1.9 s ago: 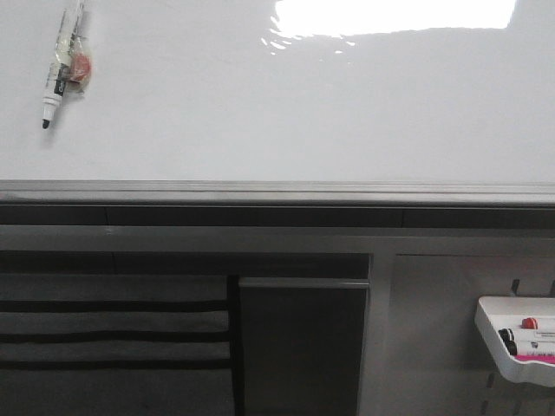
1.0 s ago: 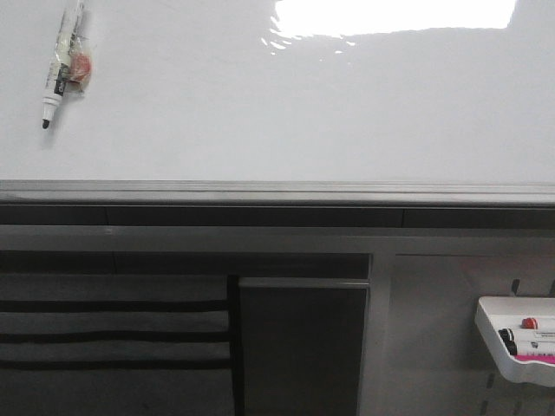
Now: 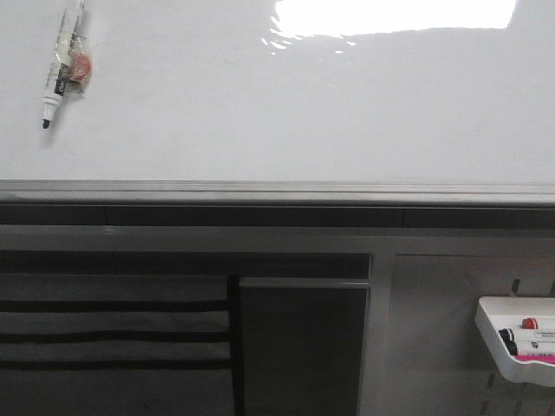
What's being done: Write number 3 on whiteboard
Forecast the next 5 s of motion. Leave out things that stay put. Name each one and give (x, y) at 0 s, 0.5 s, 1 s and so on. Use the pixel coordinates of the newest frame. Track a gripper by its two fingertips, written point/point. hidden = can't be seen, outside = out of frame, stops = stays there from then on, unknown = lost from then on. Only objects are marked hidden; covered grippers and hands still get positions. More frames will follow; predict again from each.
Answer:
black whiteboard marker with taped red magnet: (64, 59) (64, 59) (64, 59) (64, 59) (64, 59) (64, 59) (64, 59) (64, 59) (46, 48) (79, 69) (97, 56)
left gripper: outside outside outside outside outside outside (84, 98)/(83, 67) (78, 95)/(82, 67) (43, 94)/(43, 49) (45, 145)/(28, 102) (69, 137)/(47, 83)
right gripper: outside outside outside outside outside outside (535, 35)/(552, 54) (535, 35)/(552, 54) (529, 29)/(549, 44) (499, 40)/(550, 59) (320, 33)/(400, 15)

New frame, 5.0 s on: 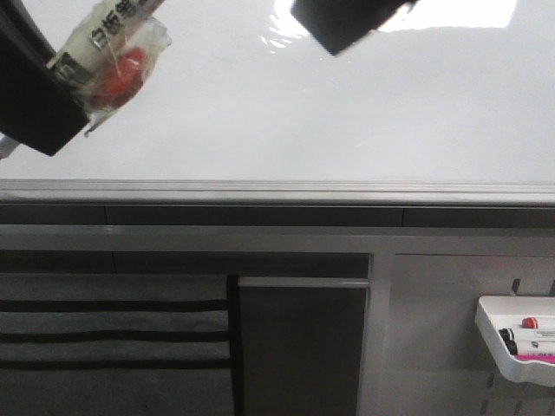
black whiteboard marker with taped red magnet: (97, 55) (97, 55) (97, 55) hidden hidden hidden hidden (403, 7) (353, 38) (356, 61) (333, 72)
left gripper: (69, 137)/(48, 82) (69, 137)/(48, 82) (69, 136)/(48, 82) (58, 89)/(55, 48) (46, 41)/(62, 15) outside outside outside outside outside outside
right gripper: (314, 33)/(395, 13) (111, 23)/(163, 21) (118, 38)/(163, 36) outside outside outside outside outside (363, 31)/(387, 33) (365, 54)/(390, 55) (343, 68)/(368, 68)

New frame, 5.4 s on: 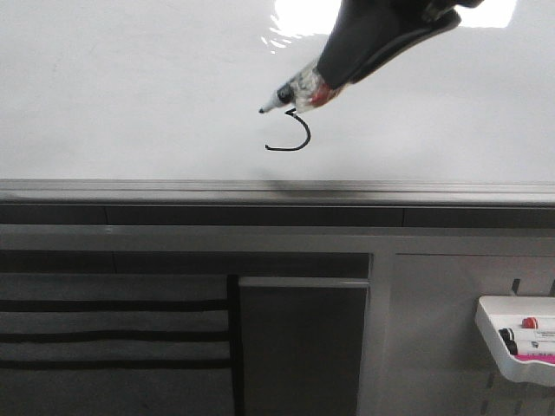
black whiteboard marker with taped red magnet: (317, 81) (336, 48) (356, 15) (327, 1) (290, 0) hidden hidden hidden hidden (64, 46) (50, 67)
left gripper: outside outside outside outside (214, 32)/(221, 7) (249, 28)/(254, 8) (247, 15)/(250, 0) (245, 12)/(247, 0) (158, 39)/(151, 18) (68, 89)/(64, 48) (73, 107)/(67, 60)
right gripper: (326, 78)/(352, 78) (364, 45)/(387, 47) (401, 13)/(422, 15) outside outside outside outside outside outside outside outside

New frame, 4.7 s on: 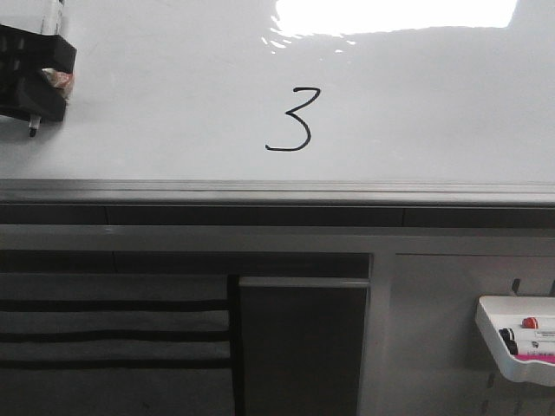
left gripper: (63, 111)/(71, 61) (79, 105)/(65, 59) outside outside outside outside outside outside outside outside outside

